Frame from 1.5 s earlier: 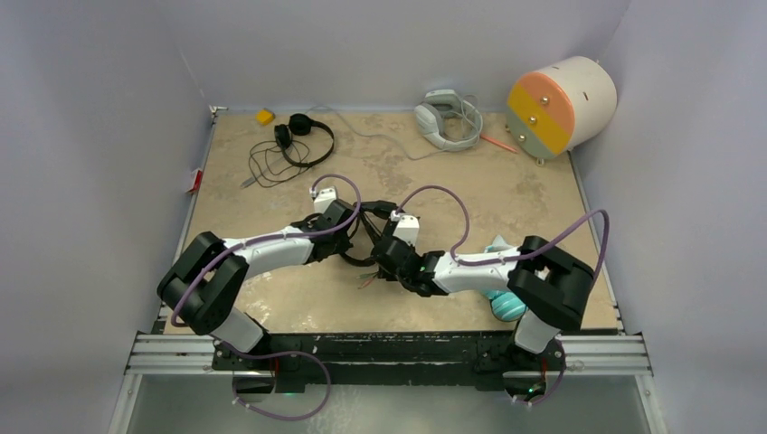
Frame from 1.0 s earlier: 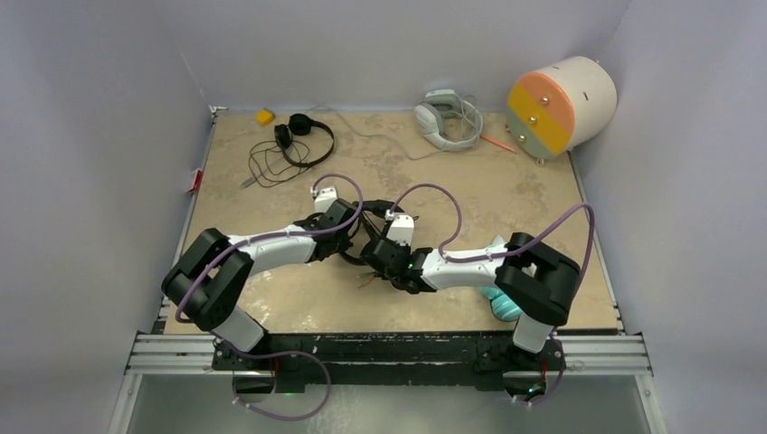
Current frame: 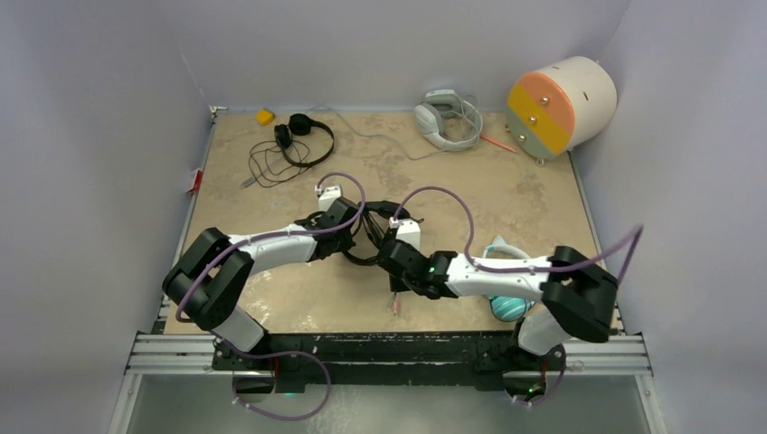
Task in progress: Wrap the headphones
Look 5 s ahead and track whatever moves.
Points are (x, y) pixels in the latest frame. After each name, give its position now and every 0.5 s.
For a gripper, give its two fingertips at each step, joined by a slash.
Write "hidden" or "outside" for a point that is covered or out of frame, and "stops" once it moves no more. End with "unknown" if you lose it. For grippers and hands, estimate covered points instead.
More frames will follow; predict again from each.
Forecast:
black headset with wrapped cable: (373, 230) (371, 230) (370, 229) (369, 229) (368, 229) (366, 227) (363, 216) stops
robot's left gripper: (342, 240)/(344, 239) (344, 241)/(347, 240) (343, 241)/(345, 241) (341, 241)/(343, 241) (340, 242)/(342, 242) (338, 242)/(343, 241) (339, 242)/(360, 240) (330, 240)/(348, 237) (327, 234)/(340, 232) stops
robot's right gripper: (394, 278)/(394, 278) (381, 269)/(381, 269) (369, 251)/(369, 251) (369, 240)/(370, 240) (363, 238)/(368, 240) (363, 238)/(365, 239) (364, 230)/(366, 230) (363, 228)/(367, 230) (370, 223)/(375, 227) (360, 218)/(370, 224) (345, 219)/(356, 224)

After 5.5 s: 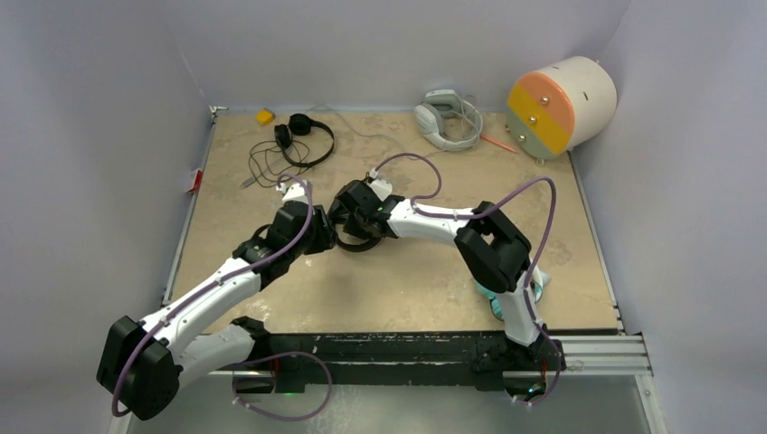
robot's left gripper: (323, 236)/(335, 234) (323, 235)/(335, 233) (319, 232)/(331, 230) (305, 228)/(318, 225) (297, 230)/(312, 226) (302, 232)/(315, 227) (286, 243)/(298, 235) (284, 244)/(295, 234) (286, 242)/(296, 232) (288, 243)/(298, 234) (292, 246)/(302, 237)
robot's right gripper: (348, 230)/(351, 231) (341, 228)/(352, 232) (329, 215)/(348, 221) (312, 220)/(334, 224) (305, 221)/(325, 223) (340, 238)/(348, 229) (342, 239)/(345, 217) (346, 250)/(345, 230) (344, 243)/(344, 237) (342, 240)/(342, 240) (346, 226)/(346, 226)

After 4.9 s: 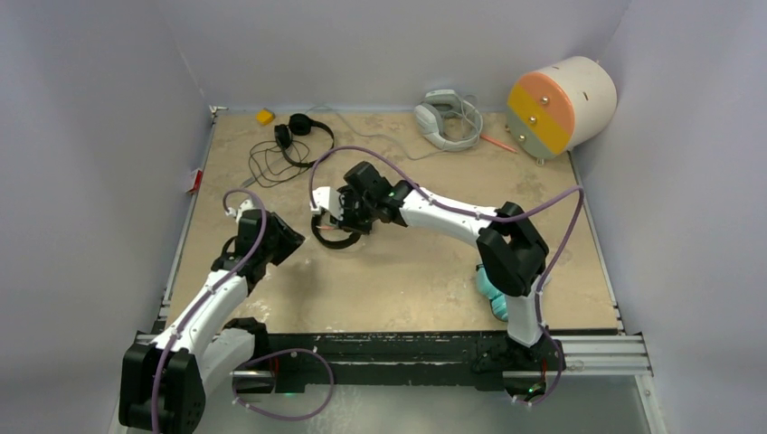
black headset with wrapped cable: (342, 219) (346, 216) (350, 213) (376, 216) (447, 219) (492, 218) (497, 217) stops
robot's left gripper: (292, 246)/(302, 237) (296, 244)/(305, 235) (298, 241)/(307, 233) (315, 223)/(326, 216) (320, 217)/(331, 212) (317, 222)/(330, 216) (305, 223)/(320, 215) (284, 207)/(307, 193) (270, 207)/(298, 188) (268, 214)/(296, 196) (285, 164)/(310, 147)
robot's right gripper: (346, 229)/(346, 229) (346, 219)/(346, 219) (350, 222)/(350, 222) (378, 231)/(378, 231) (456, 231)/(456, 231) (485, 229)/(488, 230) (488, 202)/(503, 205) (453, 193)/(485, 191) (456, 207)/(490, 201) (458, 212)/(491, 207) (456, 214)/(488, 207)

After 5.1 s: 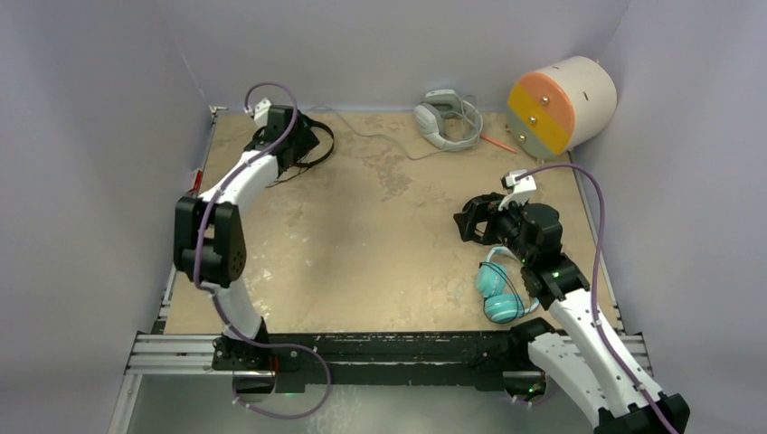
black on-ear headphones with thin cable: (302, 141) (302, 141) (313, 157) (345, 211) (371, 269) (379, 284) stops
robot's left gripper: (288, 160)/(311, 142) (293, 169)/(313, 152) (299, 173)/(307, 166) (328, 227)/(330, 227) (344, 265)/(348, 266) (350, 247)/(379, 262) (328, 290)/(357, 284) (332, 304)/(352, 297) (340, 292)/(357, 288) (331, 290)/(353, 286) (336, 280)/(358, 282)
robot's right gripper: (456, 214)/(488, 207) (455, 214)/(486, 207) (456, 214)/(487, 206) (453, 218)/(483, 210) (434, 233)/(460, 226) (413, 254)/(438, 238) (410, 249)/(436, 231) (393, 271)/(410, 246) (386, 273)/(400, 248) (389, 267)/(394, 257) (397, 265)/(403, 259)

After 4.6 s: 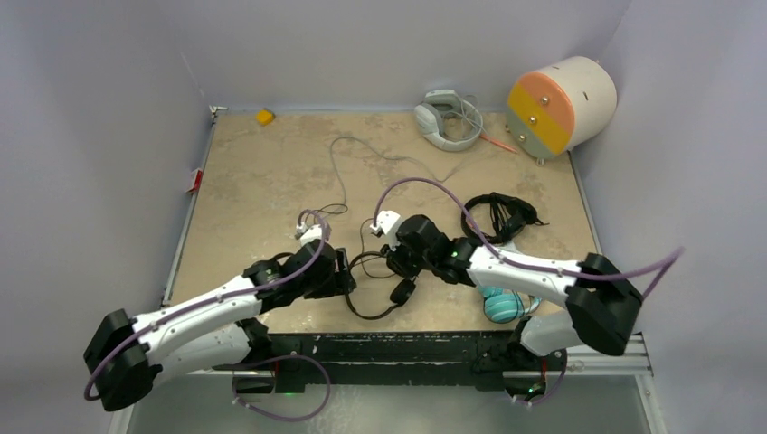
black on-ear headphones with thin cable: (380, 283) (380, 283) (378, 287) (377, 292) (378, 295) (380, 296) (383, 296) (383, 295) (383, 294) (355, 265) (325, 205)
robot's left gripper: (330, 287)/(354, 284) (334, 281)/(353, 283) (343, 275)/(357, 277) (344, 277)/(345, 277) (348, 285)/(349, 286) (350, 288)/(351, 288) (351, 285)/(353, 286) (351, 285)/(353, 286) (352, 285)/(353, 286) (320, 266)/(321, 266) (280, 195)/(282, 195)
robot's right gripper: (393, 265)/(399, 258) (398, 267)/(405, 262) (395, 271)/(402, 265) (385, 272)/(399, 258) (375, 267)/(384, 256) (371, 266)/(377, 258) (378, 268)/(384, 258) (383, 261)/(384, 259) (393, 250)/(393, 250) (471, 222)/(471, 222) (475, 228)/(475, 228)

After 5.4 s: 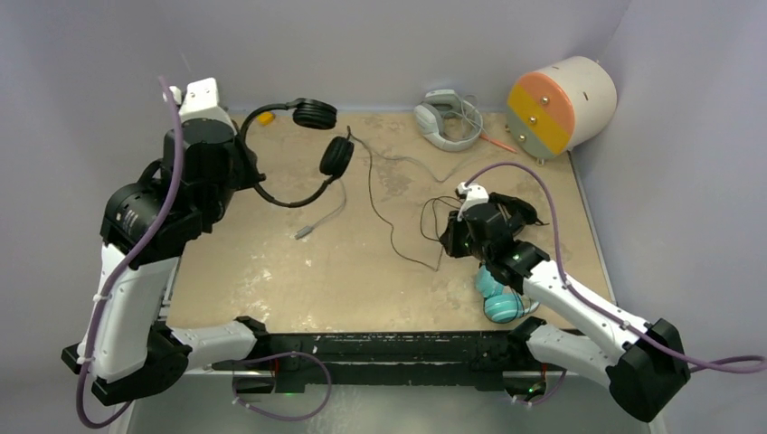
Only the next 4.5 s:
black on-ear headphones with thin cable: (298, 151) (348, 189) (370, 199) (362, 191) (362, 185) (358, 182) (358, 180) (357, 178) stops
robot's left gripper: (253, 154)/(255, 154) (312, 185)/(314, 185) (341, 202)/(343, 202) (330, 198)/(332, 198) (332, 189)/(333, 188) (331, 189)/(333, 188) (329, 198)/(330, 197) (328, 192)/(330, 191) (316, 183)/(317, 183) (319, 186)/(320, 185)
robot's right gripper: (441, 238)/(444, 237) (405, 241)/(425, 219) (406, 254)/(421, 227) (397, 240)/(412, 230) (375, 229)/(386, 222) (372, 213)/(376, 211) (362, 216)/(366, 214) (361, 226)/(379, 213) (385, 278)/(404, 256) (384, 272)/(405, 247)

